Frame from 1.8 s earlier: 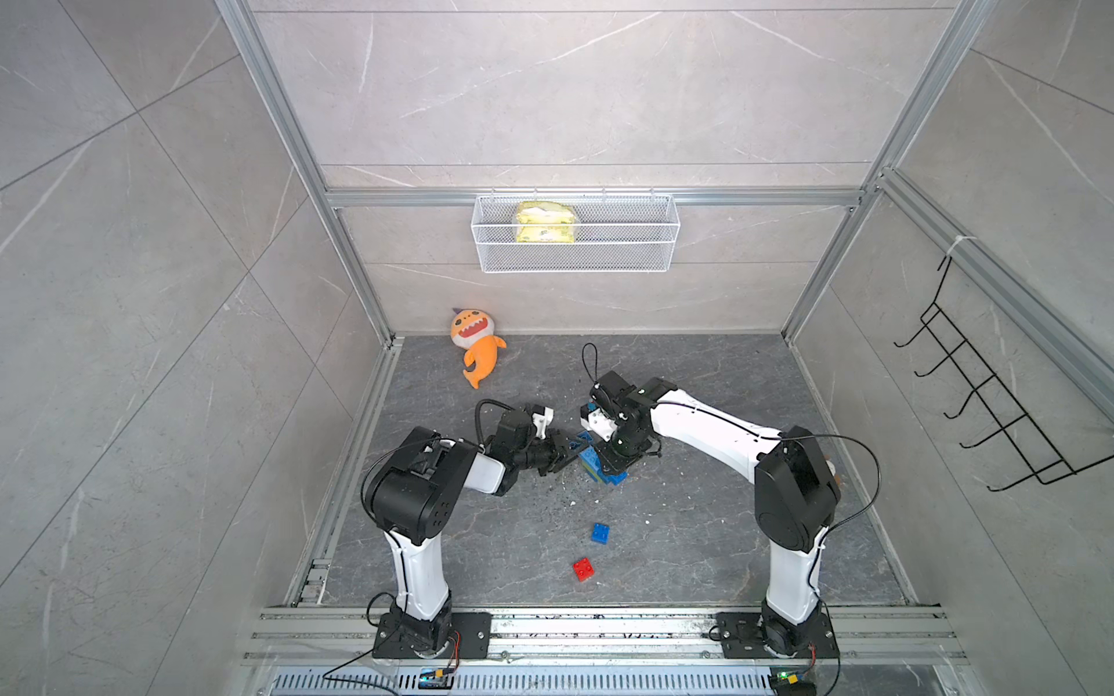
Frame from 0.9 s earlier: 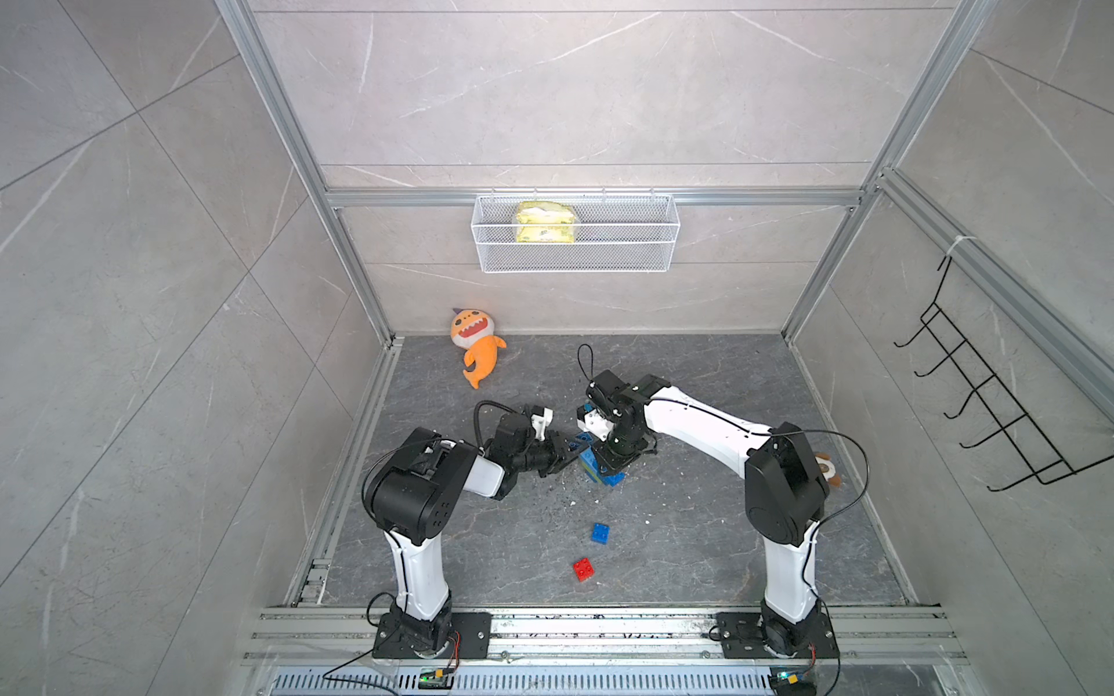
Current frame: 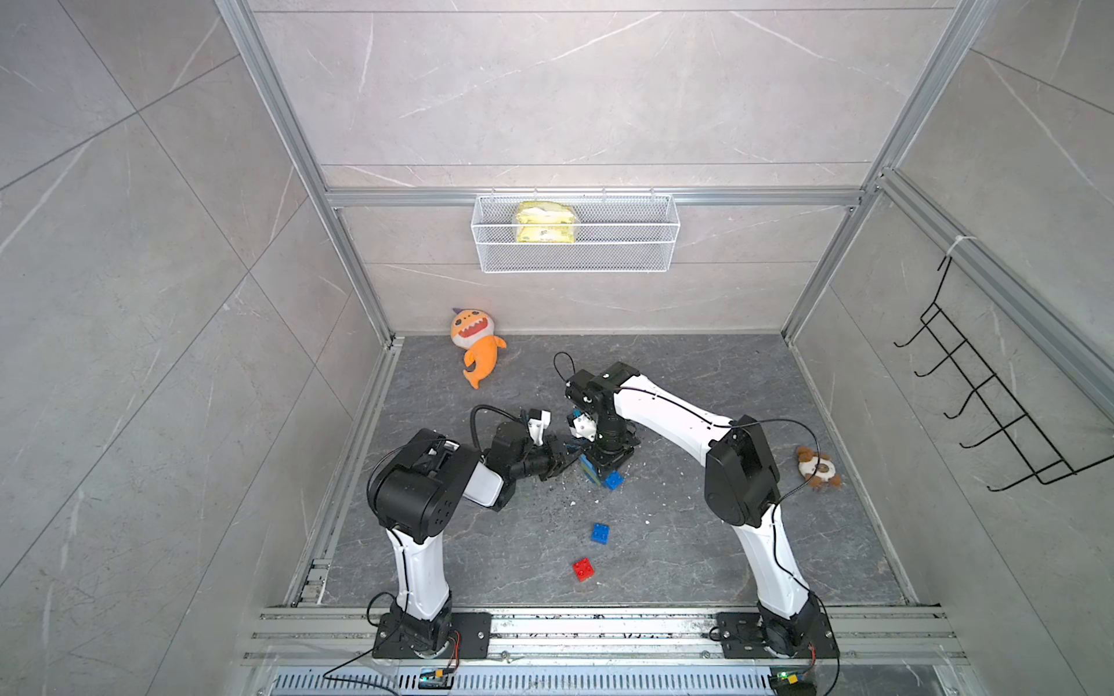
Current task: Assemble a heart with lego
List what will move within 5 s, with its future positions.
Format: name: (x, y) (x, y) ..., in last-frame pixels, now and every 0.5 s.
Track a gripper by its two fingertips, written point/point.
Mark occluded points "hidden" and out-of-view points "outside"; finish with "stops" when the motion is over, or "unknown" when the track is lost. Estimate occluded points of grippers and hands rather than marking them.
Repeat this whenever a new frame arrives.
light blue long lego brick: (578, 442) (578, 442) (578, 442) (578, 442) (578, 442) (579, 443) (581, 443) (589, 438) (605, 414) (611, 376) (615, 368)
robot's left gripper: (581, 453)/(586, 447) (575, 466)/(582, 458) (559, 478)/(570, 467) (548, 475)/(561, 464) (544, 464)/(558, 452) (538, 475)/(552, 462) (538, 474)/(551, 461) (538, 474)/(551, 462) (550, 442)/(563, 430) (589, 391)/(602, 390) (609, 368)/(621, 391)
robot's right gripper: (603, 479)/(613, 471) (599, 480)/(609, 473) (597, 491)/(610, 481) (593, 479)/(610, 465) (577, 424)/(597, 414) (576, 438)/(594, 430) (587, 441)/(594, 438) (603, 438)/(603, 437) (623, 411)/(623, 411) (624, 380)/(624, 380) (623, 377)/(623, 377)

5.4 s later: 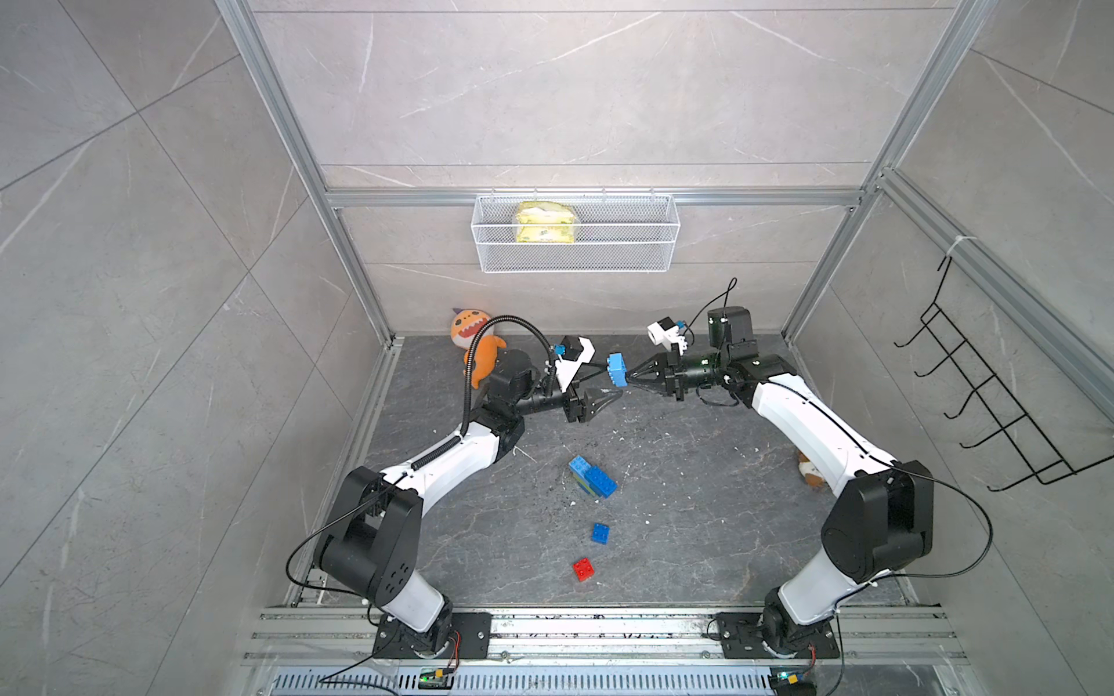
light blue long lego brick: (616, 369) (616, 369) (618, 371) (580, 381) (517, 498) (525, 497) (524, 496) (529, 501) (529, 501) (529, 501) hidden
robot's left gripper: (608, 367)/(621, 392) (613, 356)/(622, 381) (622, 363)/(625, 375) (576, 375)/(586, 380) (511, 495)/(524, 493) (514, 493)/(539, 486) (466, 495)/(487, 473) (469, 499)/(487, 476) (472, 501)/(490, 478) (472, 500)/(490, 478) (510, 493)/(524, 479)
robot's right gripper: (624, 379)/(624, 380) (624, 381)/(624, 382) (623, 382)/(623, 384) (630, 390)/(639, 399) (627, 416)/(643, 420) (608, 457)/(626, 455) (542, 500)/(560, 487) (514, 503)/(532, 488) (516, 503)/(532, 489) (519, 502)/(529, 493) (608, 429)/(621, 425)

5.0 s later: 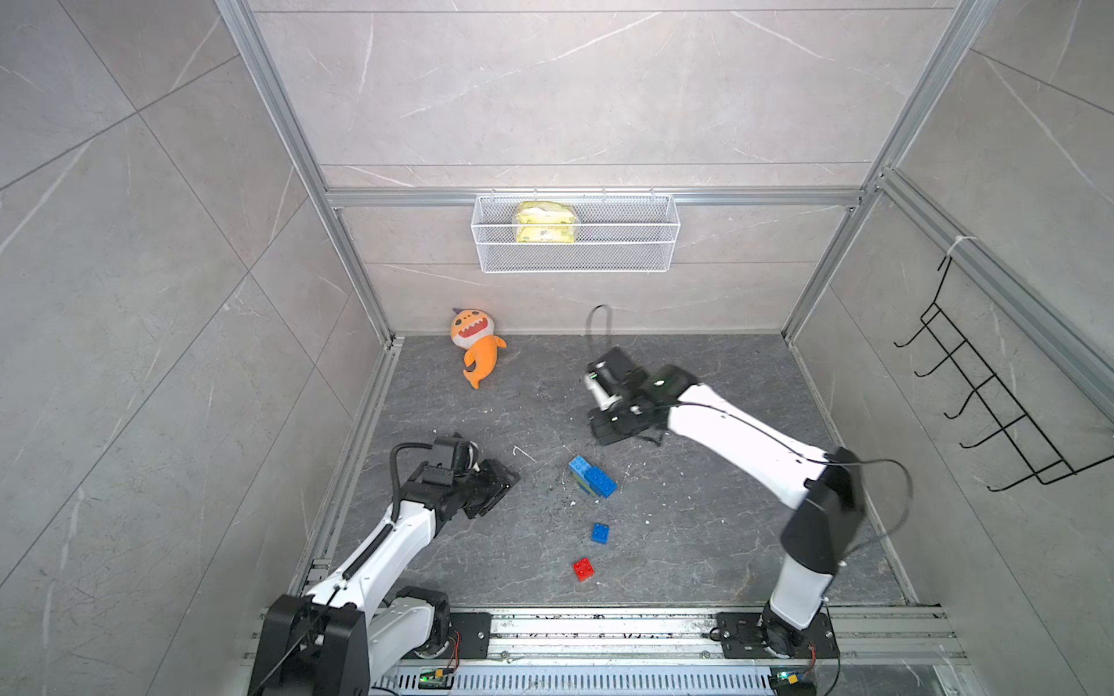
light blue long lego brick: hidden (639, 470) (636, 469) (632, 468) (629, 466) (636, 458) (641, 455) (613, 438) (598, 446) (612, 465) (622, 469)
robot's left gripper: (505, 492)/(519, 478) (549, 478)/(558, 470) (561, 468)/(570, 462) (577, 459)/(585, 453) (588, 456)/(596, 450) (606, 458)/(612, 453) (617, 455)/(623, 451) (570, 428)/(578, 424) (555, 464)/(562, 459) stops
robot's right gripper: (595, 434)/(608, 429) (635, 472)/(647, 469) (613, 485)/(625, 482) (606, 493)/(619, 489) (622, 469)/(634, 466) (631, 456)/(644, 453) (638, 456)/(649, 454) (611, 434)/(622, 432) (587, 446)/(597, 443) (607, 466)/(618, 462) (619, 473)/(629, 469)

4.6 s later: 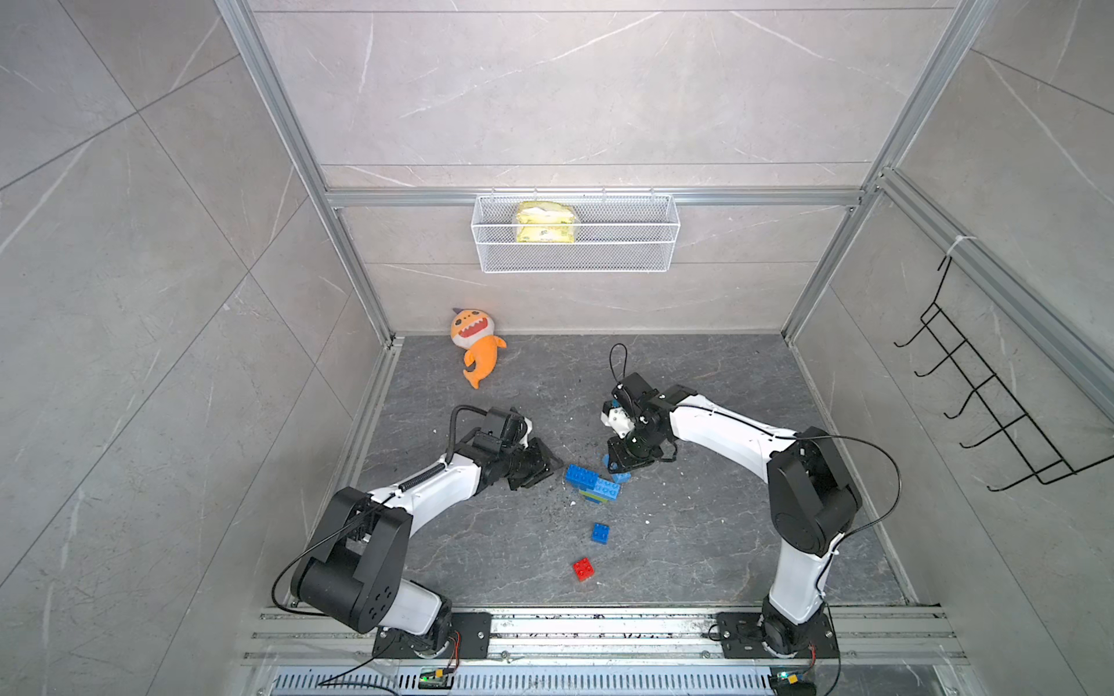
light blue long lego brick: (618, 470) (623, 468) (621, 472) hidden hidden (605, 492) stops
robot's left gripper: (553, 471)/(562, 464) (553, 473)/(566, 462) (561, 467)/(570, 457) (568, 475)/(575, 465) stops
robot's right gripper: (611, 471)/(622, 467) (621, 472)/(632, 466) (619, 474)/(629, 467) (615, 493)/(623, 483) (612, 500)/(619, 489) (609, 494)/(616, 483) (607, 498)/(614, 487) (611, 502)/(618, 491) (607, 493)/(619, 478) (616, 530)/(631, 522) (593, 537)/(614, 535)

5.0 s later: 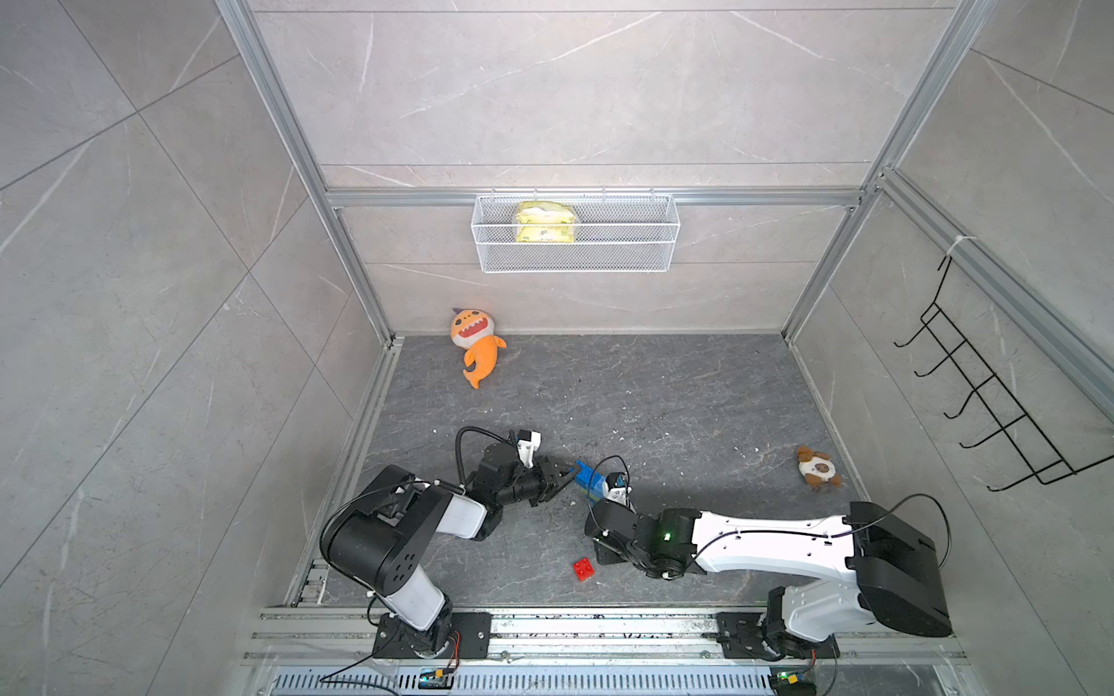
robot's right gripper: (593, 537)/(614, 535) (591, 541)/(613, 539) (587, 532)/(607, 531) (590, 532)/(604, 530) (588, 512)/(601, 505) (612, 491)/(623, 482) stops

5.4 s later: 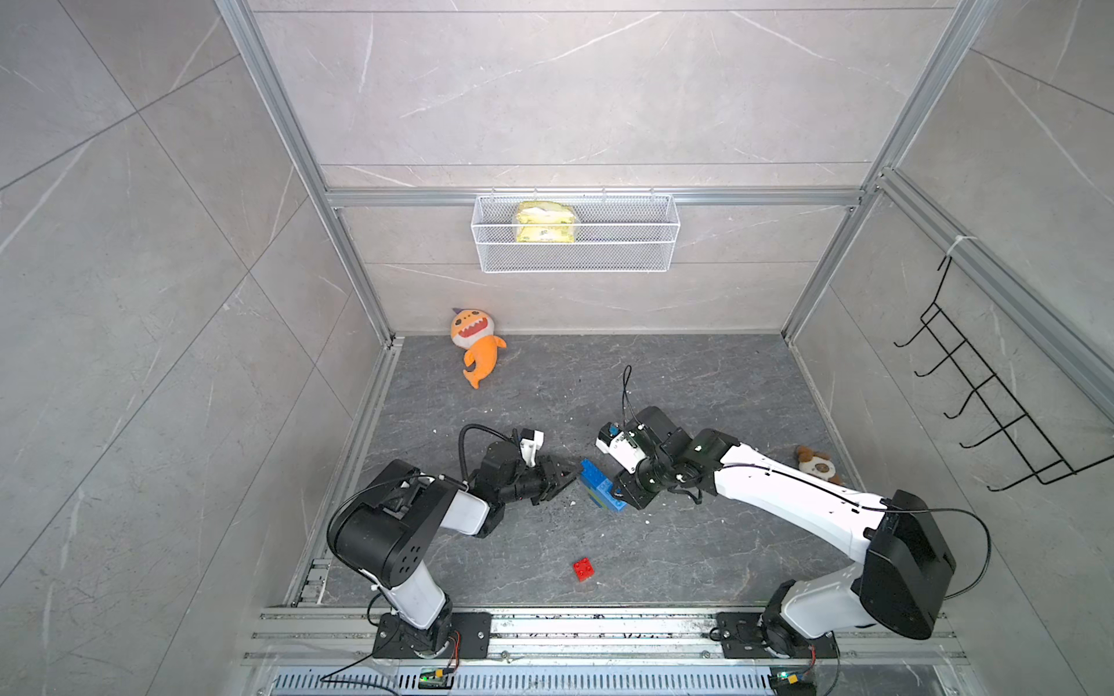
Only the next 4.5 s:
robot's left gripper: (576, 477)/(582, 469) (576, 476)/(583, 468) (576, 476)/(583, 468) (576, 476)/(583, 468) (577, 474)/(583, 466) (574, 473)/(581, 465) (562, 470)/(571, 460) (544, 477)/(553, 466) (532, 481)/(541, 469) (531, 483)/(541, 471)
robot's right gripper: (614, 493)/(622, 484) (613, 496)/(622, 487) (610, 497)/(620, 489) (608, 497)/(618, 489) (607, 498)/(617, 491) (610, 496)/(621, 487) (614, 499)/(627, 487) (605, 513)/(619, 496) (577, 580)/(597, 564) (571, 580)/(590, 567)

